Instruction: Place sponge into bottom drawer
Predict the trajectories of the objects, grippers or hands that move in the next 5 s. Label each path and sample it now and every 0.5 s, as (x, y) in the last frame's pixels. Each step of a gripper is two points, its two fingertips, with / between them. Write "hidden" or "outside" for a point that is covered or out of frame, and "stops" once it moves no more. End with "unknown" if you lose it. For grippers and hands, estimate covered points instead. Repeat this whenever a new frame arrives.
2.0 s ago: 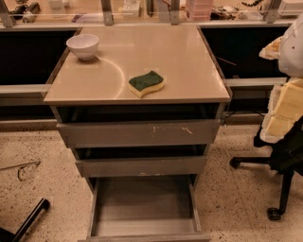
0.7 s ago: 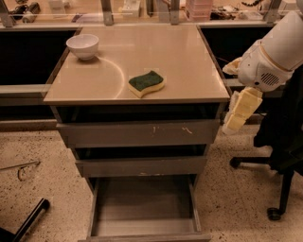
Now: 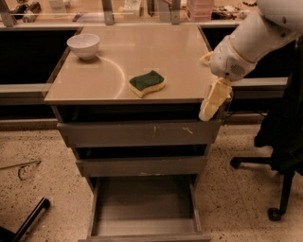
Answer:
robot gripper: (204, 118)/(199, 60) (184, 106)/(177, 53) (167, 97)/(157, 47) (158, 94)/(148, 49) (155, 93)/(144, 51) (154, 96)/(144, 55) (154, 98)/(144, 58) (153, 100)/(144, 62) (149, 99)/(142, 68) (146, 95)/(142, 76) (145, 95)/(142, 77)

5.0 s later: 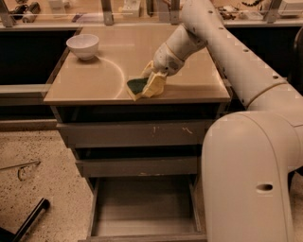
green and yellow sponge: (143, 88) (142, 90) (141, 95) (143, 105) (142, 125) (142, 130) (150, 148) (150, 164) (150, 179) (147, 189) (145, 194)
robot gripper: (145, 95)/(142, 77) (146, 98)/(141, 77) (145, 103)/(138, 81) (146, 115)/(139, 92) (144, 136)/(137, 112) (145, 141)/(138, 116) (151, 159)/(146, 134) (151, 174)/(147, 150) (150, 190)/(148, 166) (146, 199)/(145, 178) (143, 204)/(143, 183)

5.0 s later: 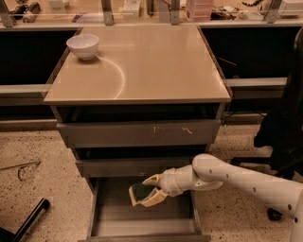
green and yellow sponge: (145, 194) (146, 195) (147, 200) (146, 204) (144, 205) (142, 207) (137, 211) (137, 212) (136, 213) (135, 216) (135, 216)
robot gripper: (143, 204)/(143, 183) (145, 206)/(145, 185) (145, 210)/(146, 190) (143, 213)/(145, 195) (141, 215)/(144, 197) (137, 217)/(142, 201) (133, 220)/(139, 204) (133, 220)/(139, 205) (132, 221)/(138, 206) (131, 224)/(137, 209) (131, 224)/(137, 209)

